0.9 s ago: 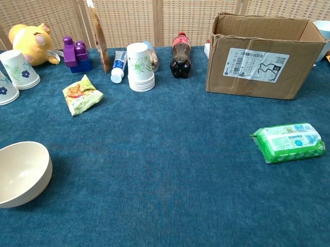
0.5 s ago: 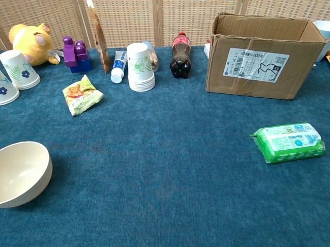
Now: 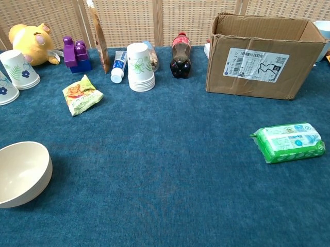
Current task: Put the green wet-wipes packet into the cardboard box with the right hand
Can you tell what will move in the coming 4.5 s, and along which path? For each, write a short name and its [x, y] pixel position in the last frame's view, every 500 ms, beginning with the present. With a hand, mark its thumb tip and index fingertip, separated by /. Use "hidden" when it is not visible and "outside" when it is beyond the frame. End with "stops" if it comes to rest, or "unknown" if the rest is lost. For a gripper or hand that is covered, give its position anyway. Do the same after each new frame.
green wet-wipes packet: [289, 143] [289, 143] [288, 142] [284, 127] [303, 31] hidden [260, 8] hidden hidden hidden
open cardboard box: [263, 56] [263, 56] [263, 56] [263, 56] [263, 56] [263, 56] [263, 56] [270, 57] stops
right robot hand: outside [329, 146]/[280, 106] [303, 155]/[263, 121] [298, 141]/[260, 108] [323, 53]/[283, 11] outside [274, 8]/[247, 0] outside outside outside

